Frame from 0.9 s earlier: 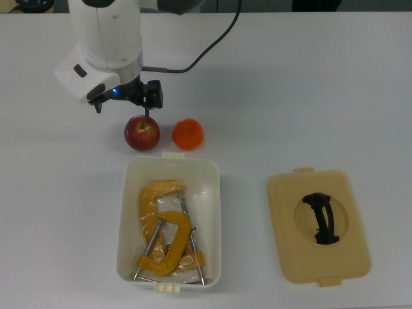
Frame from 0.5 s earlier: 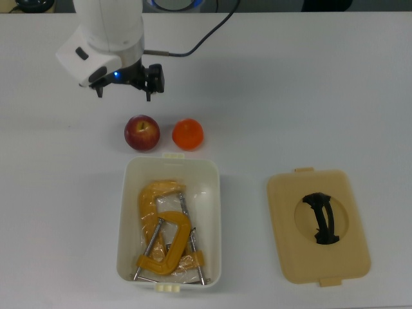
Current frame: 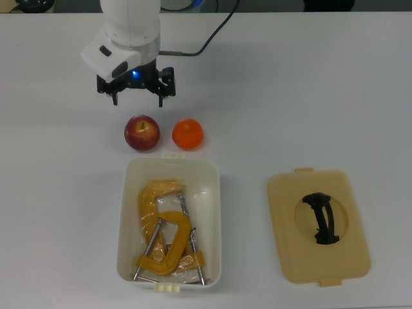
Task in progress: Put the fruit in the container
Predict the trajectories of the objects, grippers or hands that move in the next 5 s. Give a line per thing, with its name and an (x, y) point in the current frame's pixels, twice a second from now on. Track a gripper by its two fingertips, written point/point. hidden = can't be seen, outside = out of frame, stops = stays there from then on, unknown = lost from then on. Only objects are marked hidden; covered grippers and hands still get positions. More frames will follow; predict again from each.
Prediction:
red apple: (142, 133) (142, 133) (140, 133) (138, 130) (140, 120) (144, 158) (163, 187) (156, 196) stops
gripper: (118, 102)/(159, 103) (125, 127)/(163, 127) (122, 132)/(157, 132) (120, 127)/(154, 127) (119, 117)/(159, 115) (123, 154)/(164, 154) (142, 178)/(183, 181) (141, 129)/(185, 130) (167, 117)/(206, 115) (166, 124)/(202, 121) (171, 132)/(206, 128)

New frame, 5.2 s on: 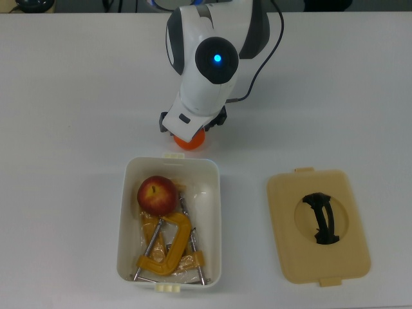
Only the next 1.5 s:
orange: (189, 135) (190, 136) (181, 138) (169, 161)
gripper: (173, 133)/(206, 129) (175, 135)/(204, 131) (165, 136)/(199, 134) (152, 158)/(189, 158)

